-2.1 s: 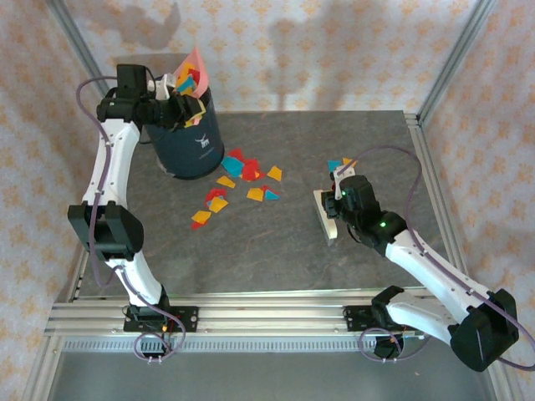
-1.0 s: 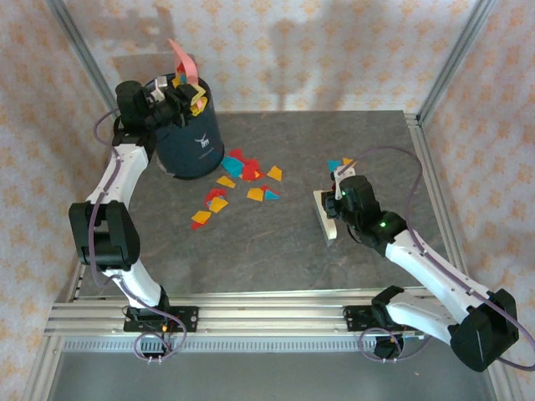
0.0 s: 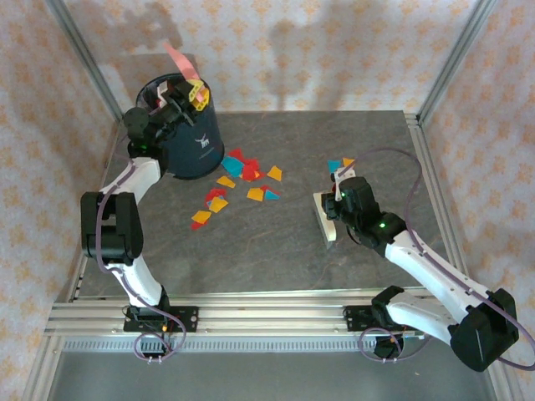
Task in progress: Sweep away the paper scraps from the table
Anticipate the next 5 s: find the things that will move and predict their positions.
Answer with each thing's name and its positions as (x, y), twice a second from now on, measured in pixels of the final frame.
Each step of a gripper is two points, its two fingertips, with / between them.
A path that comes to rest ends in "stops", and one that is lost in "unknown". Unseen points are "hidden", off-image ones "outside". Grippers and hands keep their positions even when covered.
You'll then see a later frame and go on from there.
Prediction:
pink dustpan: (185, 69) (191, 76) (186, 84) (187, 119) (190, 159) (193, 168) (194, 169) (196, 170) stops
cream hand brush: (328, 217) (328, 214) (343, 200) (368, 188) (364, 171) (346, 165) (329, 178) (313, 173) (305, 164) (306, 170) (306, 176)
orange paper scrap: (349, 164) (349, 164) (349, 164) (349, 164) (349, 164) hidden (307, 190) stops
robot's left gripper: (205, 88)/(201, 83) (211, 99)/(208, 94) (200, 118)/(203, 115) (187, 159)/(193, 159) (184, 199)/(190, 199) (187, 206)/(193, 205) (190, 206)/(196, 206) stops
robot's right gripper: (327, 195)/(332, 194) (330, 193)/(335, 192) (350, 179)/(356, 180) (373, 169)/(379, 170) (369, 147)/(375, 147) (333, 142)/(339, 140) (307, 162)/(312, 159) (319, 152)/(325, 151) (304, 143)/(308, 145) (287, 151)/(291, 154) (307, 157)/(312, 159)

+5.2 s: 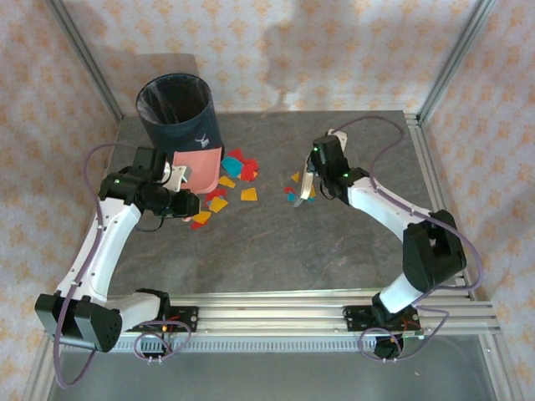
pink dustpan: (197, 173) (197, 173) (197, 173) (200, 174) (212, 180) (235, 195) (259, 213) (271, 221) (274, 225) (280, 222) (283, 219)
cream hand brush: (307, 179) (285, 178) (264, 177) (267, 178) (294, 180) (309, 180) (336, 182) (347, 187) (338, 193) (323, 199) (309, 205)
large blue paper scrap: (232, 165) (232, 165) (232, 165) (243, 165) (274, 166) (290, 168) stops
red paper scrap: (248, 170) hidden hidden hidden hidden (305, 180) (306, 180) (307, 180) (307, 180) (304, 178) (303, 177)
orange paper scrap: (249, 195) (248, 195) (248, 195) (257, 196) (284, 199) (297, 200) (298, 200) (298, 200) (298, 200) (294, 202) (286, 207)
orange paper scrap: (309, 191) (309, 192) (309, 192) (308, 192) (318, 194) (325, 195) (327, 195) (327, 195) (327, 195) hidden (295, 211)
robot's left gripper: (192, 210)/(197, 209) (192, 210)/(198, 209) (192, 210)/(198, 210) (192, 210)/(198, 210) (202, 215)/(208, 215) (215, 224)/(221, 226) (235, 238)/(240, 241) (244, 241)/(248, 244) (246, 242)/(251, 245) (254, 235)/(258, 239) (258, 232)/(261, 236)
robot's right gripper: (316, 156)/(321, 158) (296, 149)/(301, 150) (267, 150)/(271, 151) (275, 157)/(280, 158) (300, 157)/(305, 158) (310, 158)/(315, 158) (343, 158)/(349, 158) (354, 164)/(360, 164) (333, 171)/(339, 170) (312, 179)/(317, 176) (298, 183)/(303, 181)

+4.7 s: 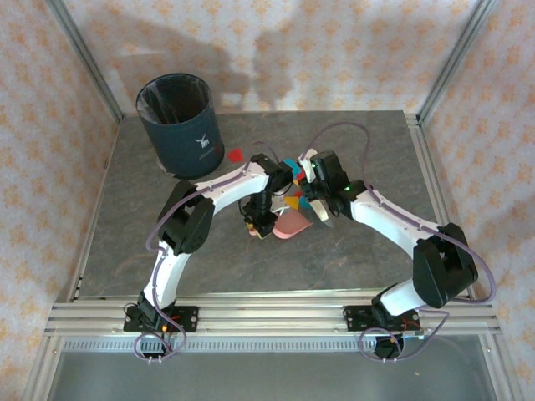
cream hand brush: (316, 202) (304, 206) (326, 194) (339, 177) (327, 177) (312, 188) (306, 200) (309, 200) (311, 203) (298, 211) (309, 204)
red paper scrap: (303, 177) (303, 177) (305, 177) (305, 177) (305, 177) (292, 187) (288, 191) (286, 193) (284, 196) (281, 196) (278, 195)
orange paper scrap: (292, 202) (283, 211) (281, 211) (279, 208) (279, 208) (279, 208) (277, 212) (276, 215) (273, 220) (272, 221) (268, 218)
orange paper scrap: hidden (295, 211) (292, 211) (290, 209) (290, 209) (290, 208) (291, 210) (291, 212) (288, 216) (284, 219) (279, 218)
robot's right gripper: (305, 182)/(309, 179) (298, 184)/(303, 181) (320, 173)/(325, 171) (337, 157)/(343, 156) (317, 156)/(322, 154) (300, 172)/(304, 168) (294, 184)/(298, 181) (302, 179)/(307, 176) (304, 181)/(309, 178) (294, 187)/(299, 184) (304, 182)/(309, 179)

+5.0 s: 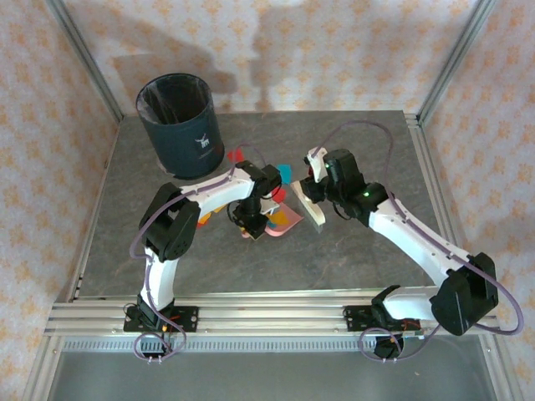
pink dustpan: (274, 217) (272, 220) (271, 221) (273, 222) (276, 223) (278, 223) (278, 223) (280, 215) (278, 184) (255, 138) (218, 100)
cream hand brush: (309, 204) (297, 197) (293, 197) (299, 199) (308, 200) (308, 206) (302, 210) (323, 200) (329, 203) (327, 206) (325, 207)
red paper scrap: (278, 195) (276, 198) (276, 200) (279, 204) (285, 209) (288, 211) (286, 215) (287, 205) (281, 173) (254, 123) (216, 88)
orange paper scrap: (268, 218) (266, 220) (265, 221) (267, 222) (270, 223) (272, 224) (273, 225) (273, 218) (268, 190) (244, 146) (210, 112)
orange paper scrap: (279, 218) (276, 222) (275, 223) (277, 224) (279, 226) (281, 227) (280, 229) (281, 220) (278, 190) (257, 142) (226, 105)
robot's left gripper: (249, 233)/(254, 237) (245, 238)/(249, 241) (245, 238)/(249, 241) (245, 237)/(249, 241) (251, 239)/(255, 243) (252, 240)/(256, 243) (253, 239)/(257, 243) (255, 235)/(259, 238) (253, 209)/(257, 212) (237, 167)/(242, 169) (214, 137)/(220, 137)
robot's right gripper: (304, 181)/(309, 179) (296, 175)/(301, 172) (284, 172)/(289, 170) (294, 181)/(298, 178) (305, 176)/(311, 174) (302, 183)/(307, 181) (298, 187)/(303, 184) (319, 179)/(325, 177) (330, 183)/(336, 182) (327, 186)/(333, 185) (326, 187)/(332, 186)

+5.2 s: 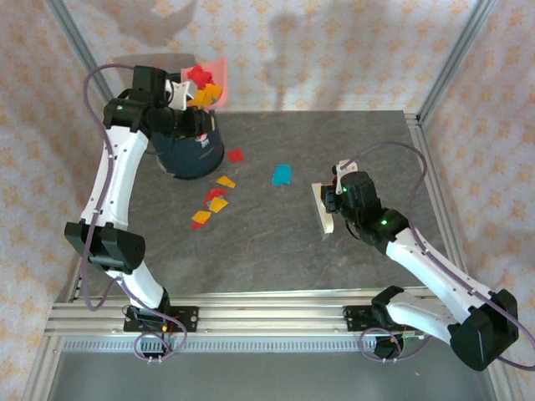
pink dustpan: (203, 87) (194, 74) (191, 68) (189, 69) (188, 70) (188, 72) (191, 75) (178, 87) (161, 115) (149, 134) (155, 140)
cream hand brush: (325, 208) (325, 209) (324, 211) (324, 211) (323, 212) (321, 212) (307, 209) (262, 206) (223, 210) (203, 216) (232, 207)
red paper scrap: (200, 76) (187, 69) (182, 73) hidden hidden hidden hidden hidden hidden hidden hidden
orange paper scrap: (196, 99) (187, 86) hidden hidden hidden hidden hidden hidden hidden hidden hidden
orange paper scrap: (212, 91) (196, 79) (191, 79) hidden hidden hidden hidden hidden hidden hidden hidden
robot's left gripper: (207, 128)/(212, 127) (208, 109)/(210, 105) (209, 99)/(210, 94) (209, 93)/(208, 88) (206, 88)/(203, 83) (211, 88)/(207, 83) (215, 97)/(214, 92) (196, 125)/(200, 121) (163, 165)/(170, 164) (157, 177)/(163, 176) (160, 182)/(167, 181)
robot's right gripper: (326, 187)/(332, 186) (326, 188)/(332, 187) (326, 189)/(332, 188) (324, 190)/(330, 190) (324, 190)/(330, 190) (324, 190)/(330, 190) (316, 185)/(322, 185) (272, 179)/(277, 179) (220, 181)/(224, 181) (212, 186)/(216, 186) (239, 181)/(243, 182)

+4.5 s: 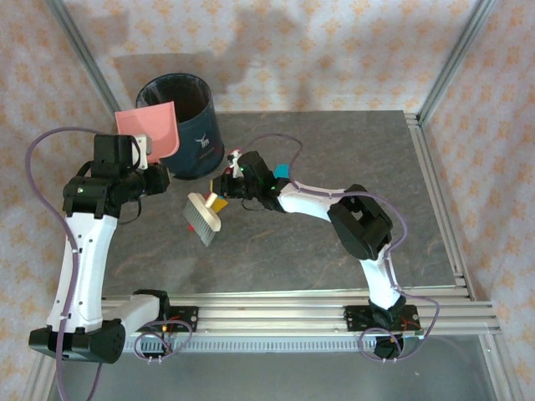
pink dustpan: (149, 134) (155, 140) (162, 145) (172, 148) (181, 152) (181, 155) (182, 157) (189, 161) (202, 167) (215, 174) (242, 200)
cream hand brush: (203, 216) (232, 207) (261, 199) (272, 188) (273, 175) (246, 161) (246, 165) (260, 170) (278, 170) (295, 170) (325, 175)
large blue paper scrap: (283, 174) (283, 174) (283, 174) hidden hidden hidden hidden hidden hidden (309, 163) (311, 164)
red paper scrap: (236, 155) (236, 155) (236, 155) (236, 155) (236, 155) (236, 155) hidden hidden hidden hidden (291, 174)
orange paper scrap: hidden hidden (232, 179) (232, 179) (232, 179) (232, 179) (236, 182) (248, 189) (265, 194) (282, 199) (285, 200)
orange paper scrap: (217, 204) hidden hidden hidden (301, 185) (301, 185) (301, 185) (302, 185) (306, 186) (309, 186) (310, 186)
orange paper scrap: hidden hidden hidden hidden (293, 195) (293, 195) (293, 195) (295, 195) (300, 196) (304, 198) (305, 198)
robot's left gripper: (157, 177)/(163, 176) (160, 182)/(167, 181) (168, 185)/(174, 184) (181, 191)/(188, 191) (181, 191)/(187, 191) (181, 194)/(187, 194) (181, 195)/(187, 195) (185, 199)/(192, 199) (196, 204)/(202, 205) (203, 208)/(209, 209) (219, 227)/(224, 229)
robot's right gripper: (212, 186)/(216, 186) (238, 181)/(242, 182) (276, 174)/(280, 175) (306, 169)/(311, 170) (285, 148)/(290, 150) (264, 137)/(267, 139) (260, 143)/(264, 145) (281, 150)/(286, 152) (302, 155)/(307, 157) (303, 150)/(308, 151) (326, 153)/(332, 153)

